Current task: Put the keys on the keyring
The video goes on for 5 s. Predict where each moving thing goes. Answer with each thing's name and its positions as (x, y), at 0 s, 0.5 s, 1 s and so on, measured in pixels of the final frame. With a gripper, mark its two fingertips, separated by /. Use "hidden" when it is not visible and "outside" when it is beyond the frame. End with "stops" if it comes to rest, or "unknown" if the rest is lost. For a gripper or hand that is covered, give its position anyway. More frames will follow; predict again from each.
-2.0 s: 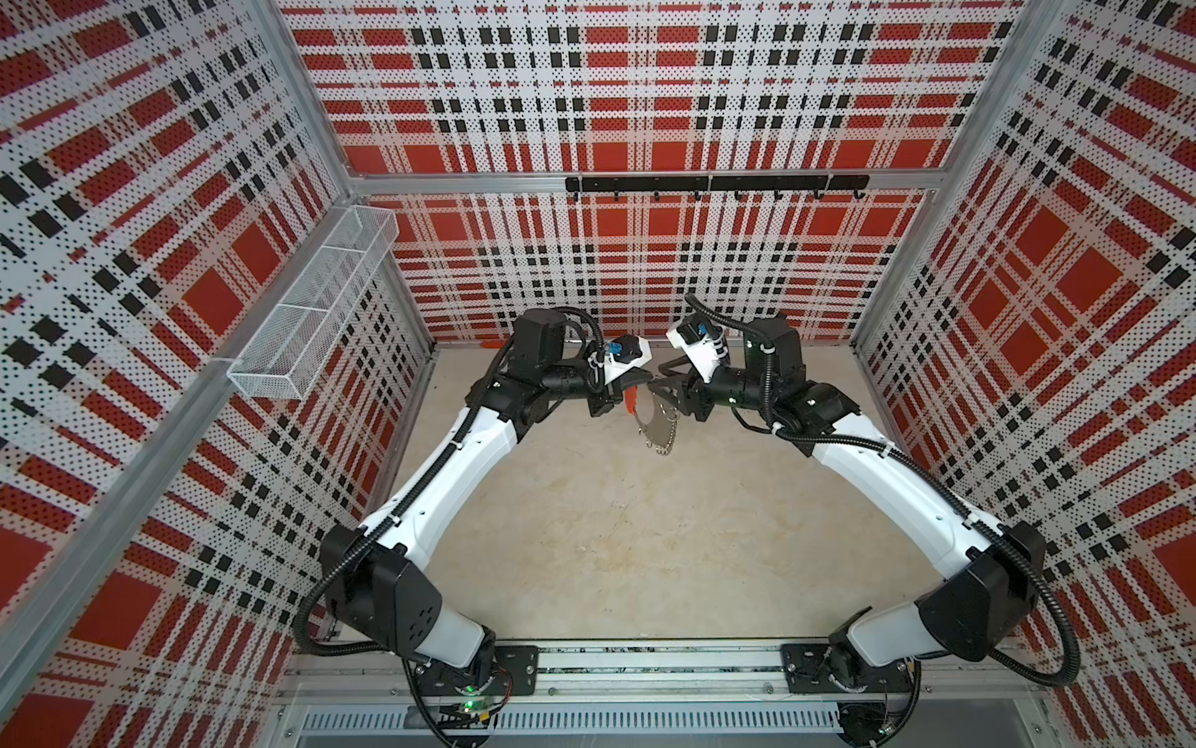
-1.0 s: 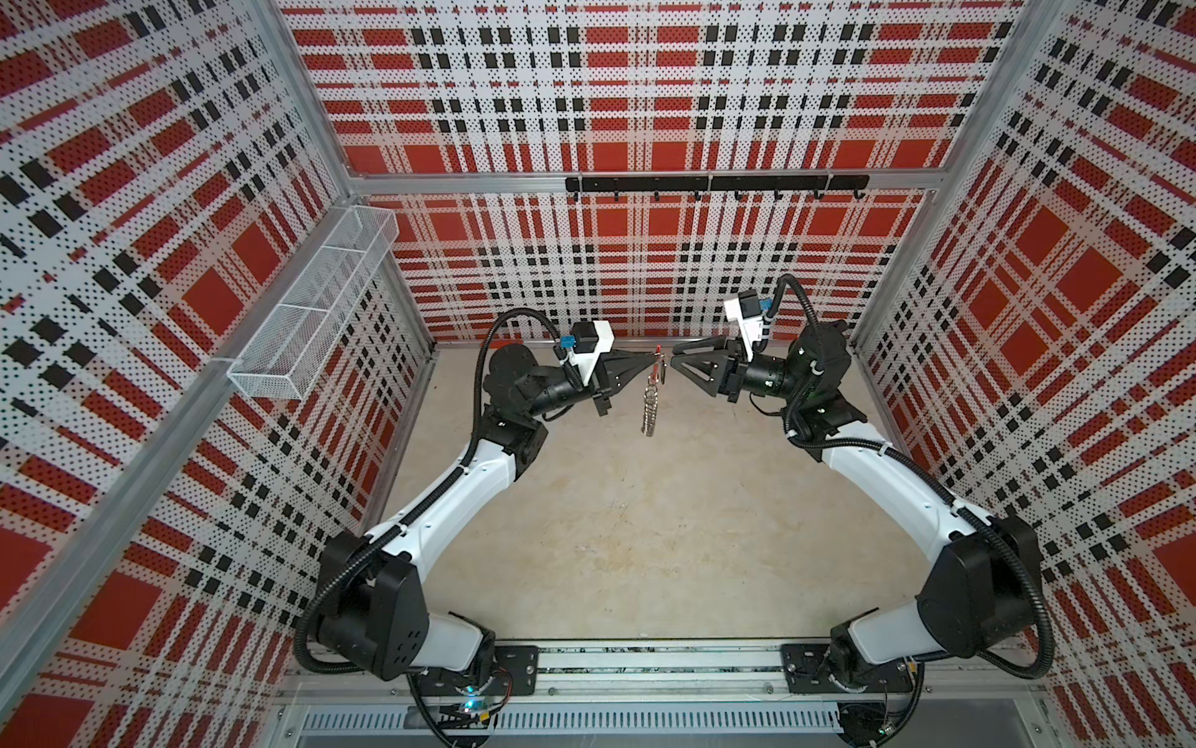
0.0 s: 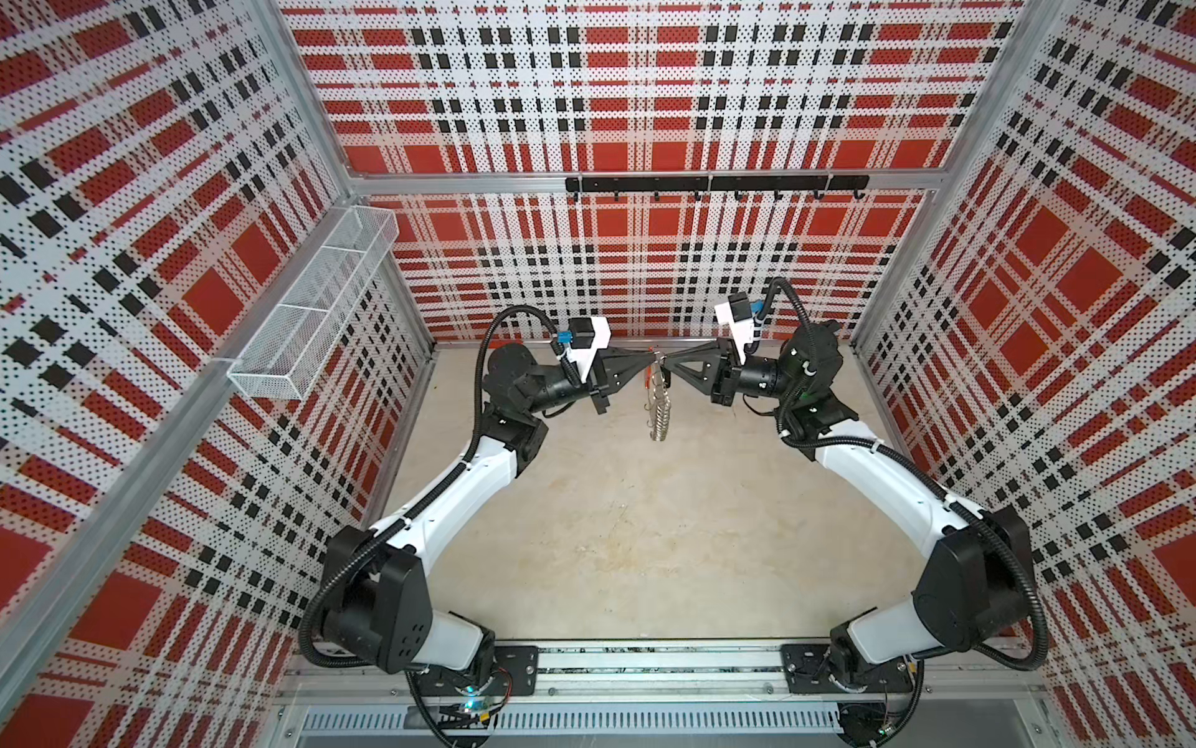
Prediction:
large metal keyring with red handle: (658, 396) (649, 396) (654, 396) (663, 398) (654, 399) (654, 400) (657, 400) (659, 398) (642, 399) (654, 415) (631, 416)
black-headed key: (665, 378) (670, 377) (667, 379) (663, 382) (661, 381) (661, 381) (664, 384) (663, 381) (651, 386) (652, 402) (645, 400)
robot's left gripper: (653, 356)/(653, 356) (654, 354)/(654, 355) (653, 359)/(653, 359) (651, 361)/(652, 361) (653, 362)/(653, 362) (653, 362)/(653, 362) (653, 361)/(653, 361) (644, 352)/(647, 363) (642, 356)/(646, 369) (644, 375)/(647, 384) (642, 377)/(644, 383)
robot's right gripper: (664, 362)/(665, 360) (660, 362)/(661, 360) (656, 371)/(660, 359) (677, 364)/(685, 348) (665, 370)/(670, 357) (664, 367)/(669, 355) (658, 365)/(661, 356) (659, 361)/(659, 360) (647, 370)/(647, 368) (647, 384)/(648, 383) (646, 386)/(646, 384)

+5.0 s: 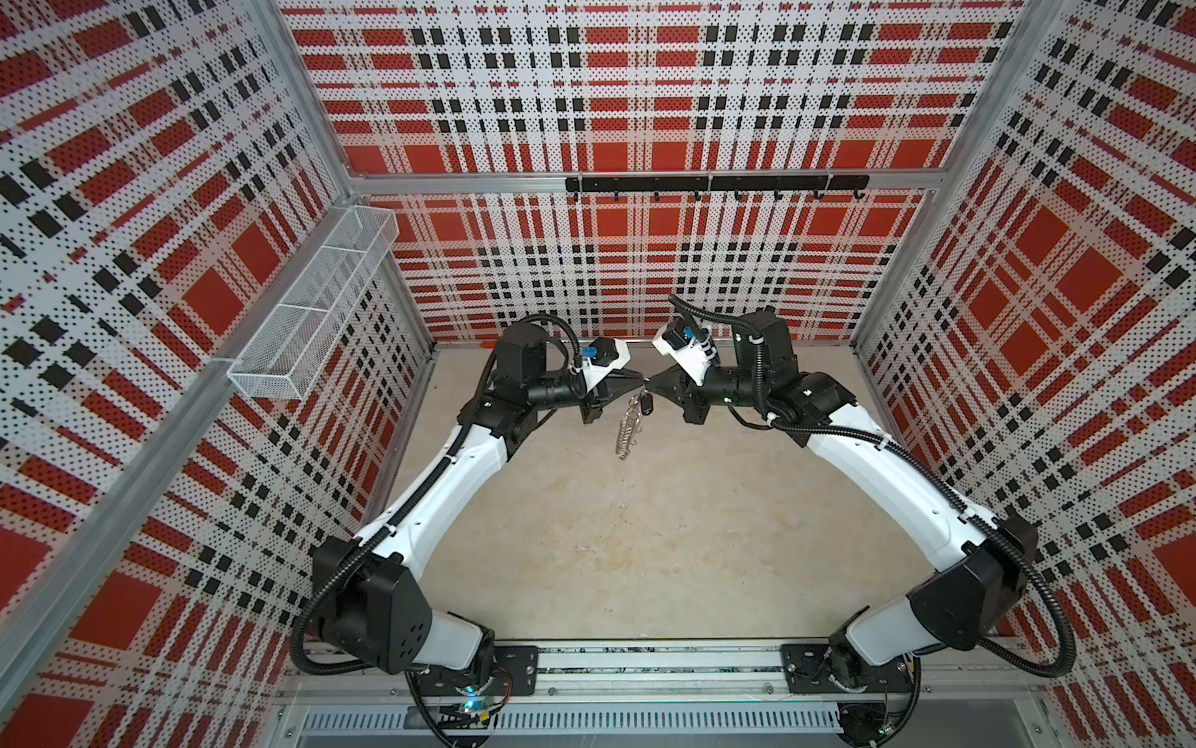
large metal keyring with red handle: (630, 417) (647, 409) (640, 405) (648, 395) (646, 391) (634, 391) (646, 394) (647, 394) (651, 394) stops
black-headed key: (645, 400) (652, 397) (649, 398) (654, 385) (655, 377) (650, 376) (655, 376) (659, 379) (659, 378) (665, 378) hidden
robot's left gripper: (642, 377)/(644, 383) (644, 380)/(644, 381) (643, 375)/(643, 375) (642, 361)/(642, 361) (648, 357)/(648, 358) stops
robot's right gripper: (646, 386)/(646, 384) (646, 383)/(647, 382) (643, 385)/(651, 370) (672, 376)/(679, 362) (655, 378)/(657, 367) (643, 382)/(646, 372) (671, 378)/(676, 362) (672, 377)/(675, 367) (656, 378)/(657, 375) (669, 380)/(669, 378) (674, 397)/(683, 381)

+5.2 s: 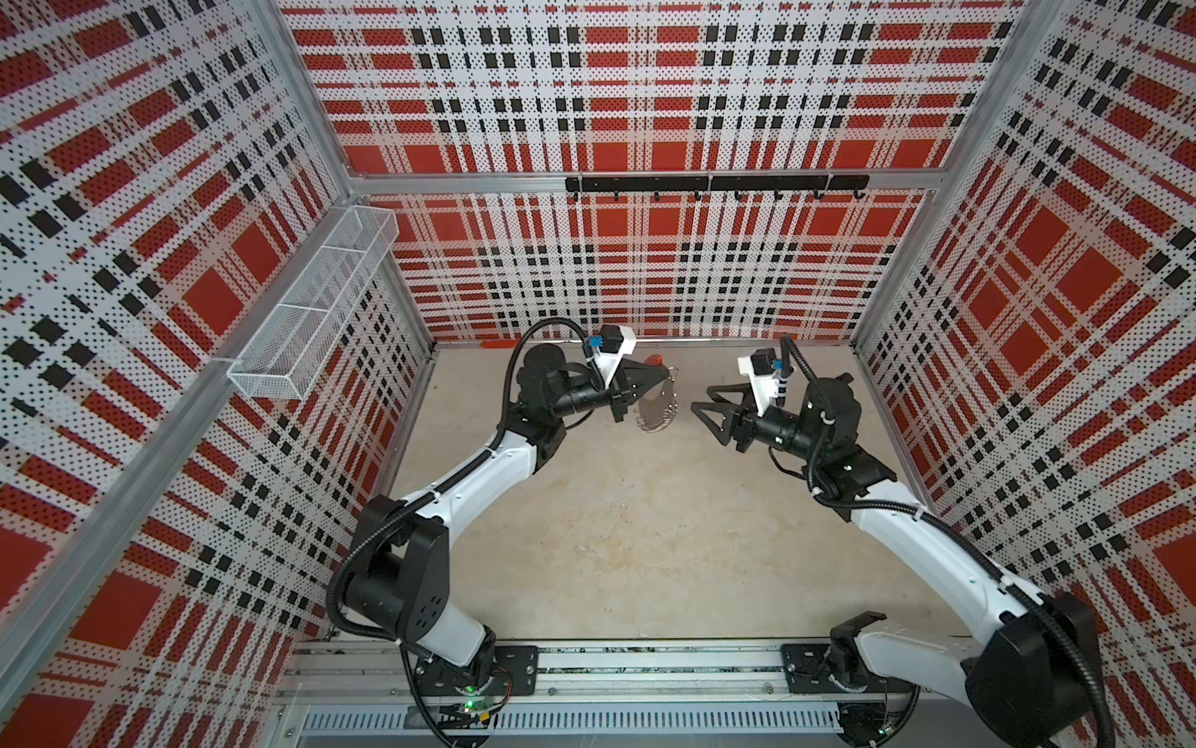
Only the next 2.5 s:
large metal keyring with red handle: (656, 395) (721, 444) (727, 454) (714, 461) stops
black-headed key: hidden hidden (712, 462) (692, 470) stops
robot's left gripper: (667, 372)/(668, 373) (733, 410)/(733, 411) (698, 445)/(699, 446) (649, 429)/(678, 451) (509, 427)/(558, 424) (464, 458)/(514, 450)
robot's right gripper: (693, 405)/(708, 391) (766, 390)/(790, 391) (767, 397)/(790, 400) (779, 403)/(806, 409) (800, 447)/(836, 454) (795, 444)/(836, 451)

